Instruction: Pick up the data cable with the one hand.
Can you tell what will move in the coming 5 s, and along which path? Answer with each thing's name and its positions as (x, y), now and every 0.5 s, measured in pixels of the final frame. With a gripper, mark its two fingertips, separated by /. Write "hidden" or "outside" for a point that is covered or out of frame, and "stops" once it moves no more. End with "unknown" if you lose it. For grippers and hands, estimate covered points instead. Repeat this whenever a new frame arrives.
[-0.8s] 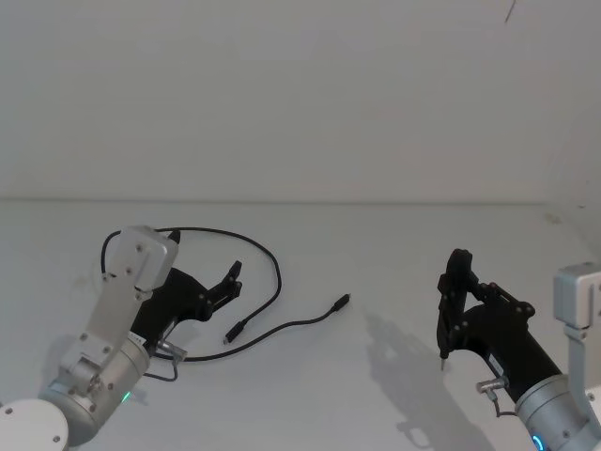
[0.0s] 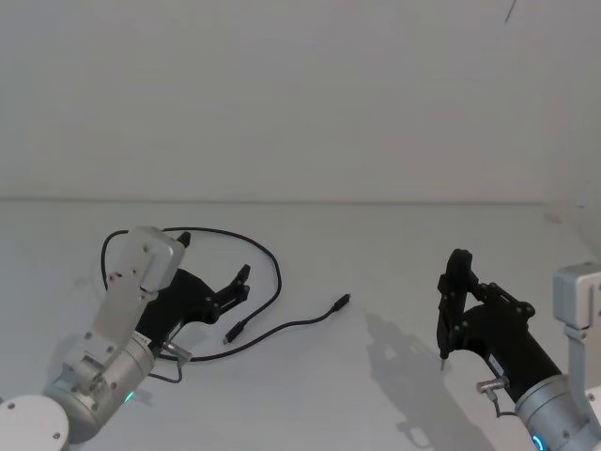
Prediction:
robot's left gripper: (191, 231)/(248, 266) (227, 250)/(278, 290) (262, 286)/(304, 331) (287, 324)/(316, 372) (289, 324)/(313, 371) (293, 311)/(317, 358) (297, 303)/(320, 349) (288, 293)/(315, 337) (289, 306)/(316, 348) (299, 323)/(315, 347) (304, 335)/(307, 341)

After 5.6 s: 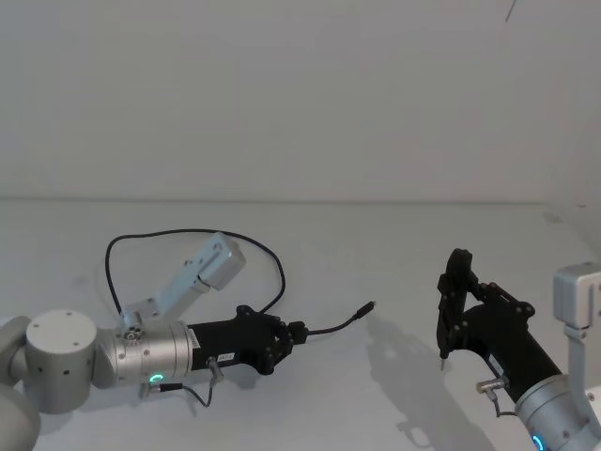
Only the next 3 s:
black data cable: (225, 297) (233, 302) (240, 307) (248, 312) stops
black test pen: (453, 303) (450, 297) (448, 291) (446, 286) (443, 277) (440, 269) (437, 261)
robot's left gripper: (307, 327)/(309, 330) (313, 330)/(314, 334) (310, 343)/(311, 347) (309, 348)/(310, 352) stops
robot's right gripper: (446, 275)/(464, 270) (446, 275)/(464, 270) (446, 262)/(464, 258) (442, 256)/(460, 254) (435, 250)/(452, 248) (437, 232)/(454, 233) (438, 226)/(454, 227)

